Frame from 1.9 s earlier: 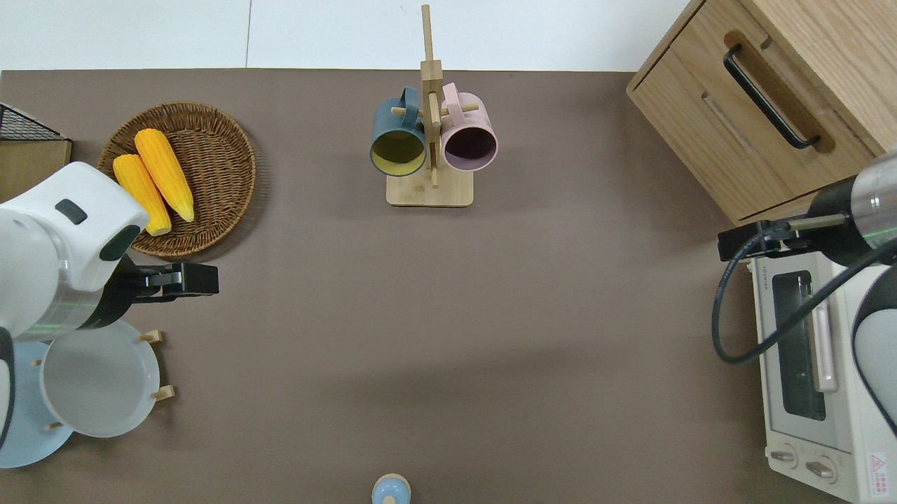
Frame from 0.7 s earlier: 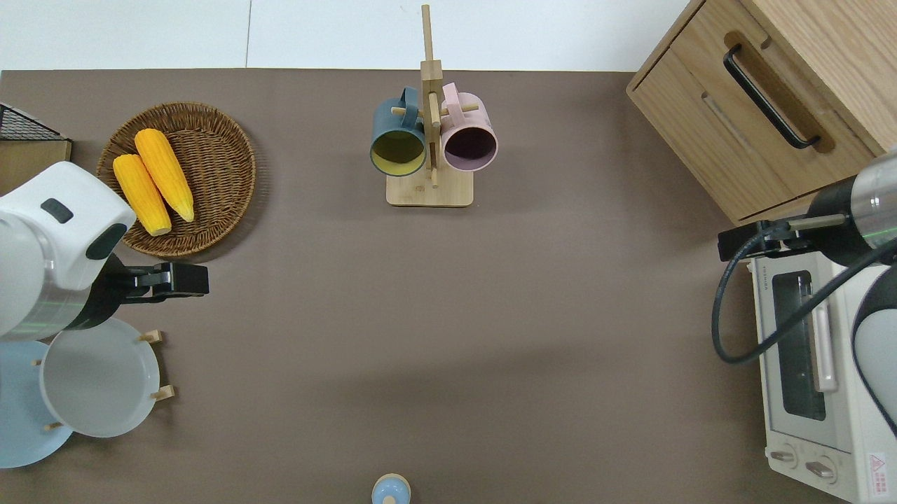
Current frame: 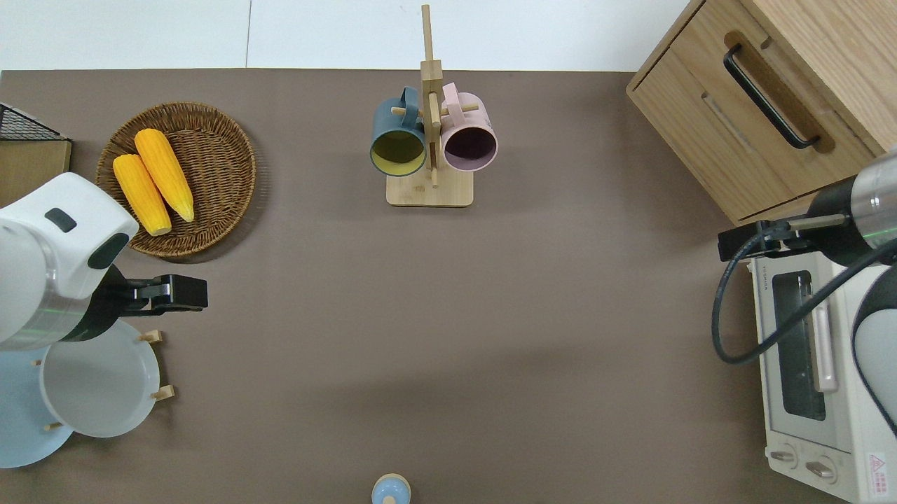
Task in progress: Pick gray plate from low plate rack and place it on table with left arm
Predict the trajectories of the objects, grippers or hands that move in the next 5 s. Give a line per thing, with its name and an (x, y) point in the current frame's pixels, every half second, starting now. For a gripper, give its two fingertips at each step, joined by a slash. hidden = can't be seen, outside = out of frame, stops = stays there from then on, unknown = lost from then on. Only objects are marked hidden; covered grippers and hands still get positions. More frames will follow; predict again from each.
gray plate: (99, 378) (99, 378) (99, 378) (99, 378) (99, 378) (99, 378) (99, 378) (99, 378) (99, 375) (97, 376) (80, 379)
robot's left gripper: (192, 309)/(110, 320) (147, 322)/(61, 330) (97, 334)/(10, 337) (96, 341)/(13, 337) (68, 353)/outside (85, 360)/(16, 356) (101, 362)/(40, 359) (83, 361)/(70, 360) (84, 359)/(78, 358) (81, 359)/(75, 359) (61, 362)/(55, 361)

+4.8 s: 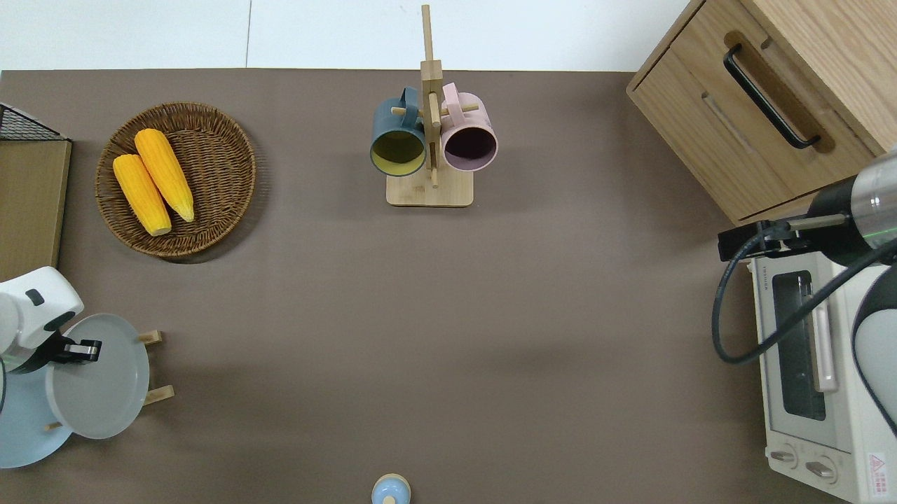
gray plate: (97, 377) (56, 382) (89, 383) (127, 384) (165, 381) (189, 380) (202, 382) (216, 383) (229, 385) (244, 385) (262, 387)
robot's left gripper: (73, 360)/(67, 360) (41, 361)/(34, 361) (35, 365)/(28, 364) (97, 364)/(91, 364) (156, 361)/(151, 361) (168, 360)/(164, 360) (194, 366)/(191, 366) (215, 369)/(212, 369) (224, 365)/(221, 365) (248, 368)/(224, 366) (243, 360)/(204, 356)

